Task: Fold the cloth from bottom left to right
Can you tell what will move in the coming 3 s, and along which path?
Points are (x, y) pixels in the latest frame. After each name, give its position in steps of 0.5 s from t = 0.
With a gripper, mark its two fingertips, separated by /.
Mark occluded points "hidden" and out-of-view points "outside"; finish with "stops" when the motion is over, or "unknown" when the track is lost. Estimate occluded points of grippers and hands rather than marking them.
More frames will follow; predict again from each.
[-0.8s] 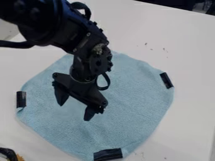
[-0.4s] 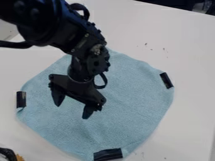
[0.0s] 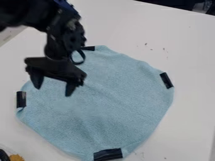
light blue cloth: (97, 102) (97, 102) (97, 102) (94, 102) (80, 103) (82, 104) (92, 106)
black robot gripper: (38, 89)/(68, 96) (27, 93)/(53, 98) (16, 96)/(38, 100) (6, 98)/(23, 99) (2, 89)/(8, 90) (26, 81)/(29, 82) (69, 84)/(72, 85)

